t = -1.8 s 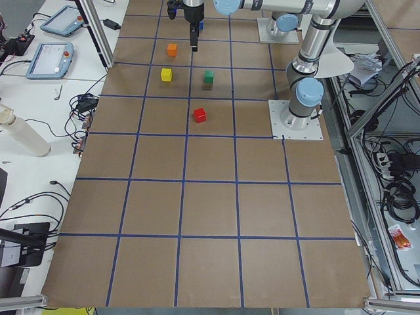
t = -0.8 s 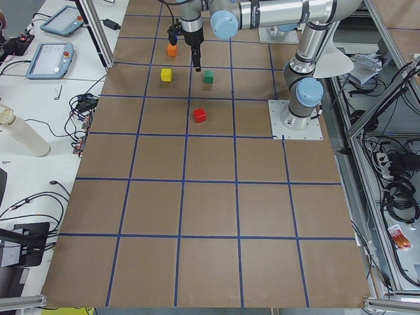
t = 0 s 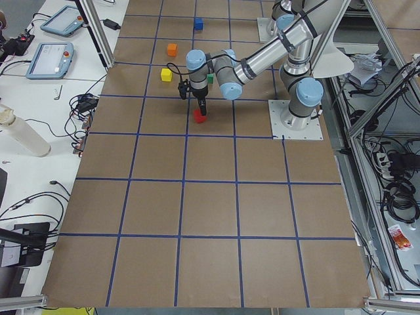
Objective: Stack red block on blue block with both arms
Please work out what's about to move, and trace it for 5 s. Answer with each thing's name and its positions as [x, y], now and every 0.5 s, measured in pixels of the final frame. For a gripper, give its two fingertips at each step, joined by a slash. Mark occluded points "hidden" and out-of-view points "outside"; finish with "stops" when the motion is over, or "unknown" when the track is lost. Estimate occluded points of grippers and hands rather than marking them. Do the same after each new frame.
red block: [199, 116] [198, 116] [194, 92] [191, 65] [193, 60] stops
robot's left gripper: [204, 115]/[202, 102] [200, 120]/[199, 110] [195, 102]/[195, 95] [192, 70]/[193, 63] [194, 63]/[195, 57] [184, 59]/[185, 47] [179, 55]/[183, 42] [195, 53]/[198, 40] stops

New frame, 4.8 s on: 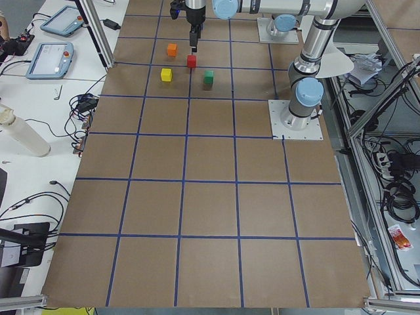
red block: [192, 61] [192, 61] [192, 61] [192, 61] [192, 61] [192, 61] [192, 61] [190, 46] [188, 31] hidden hidden
robot's right gripper: outside [197, 0]/outside [189, 25]/[190, 17] [189, 44]/[190, 34] [189, 56]/[191, 46] [189, 63]/[191, 53] [190, 65]/[192, 56] [191, 63]/[192, 58] [187, 39]/[189, 34] [191, 14]/[193, 10] [199, 10]/[198, 5]

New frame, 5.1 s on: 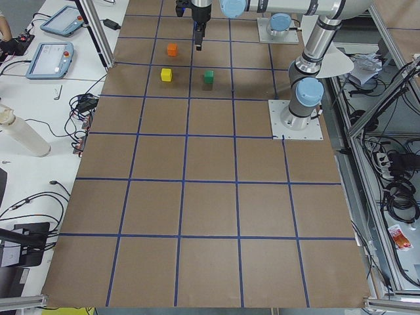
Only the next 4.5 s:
robot's right gripper: [199, 10]/[199, 6] [200, 16]/[199, 11] [199, 17]/[198, 12] [199, 18]/[198, 13] [199, 18]/[199, 13] [199, 17]/[198, 10] [201, 3]/outside outside outside outside

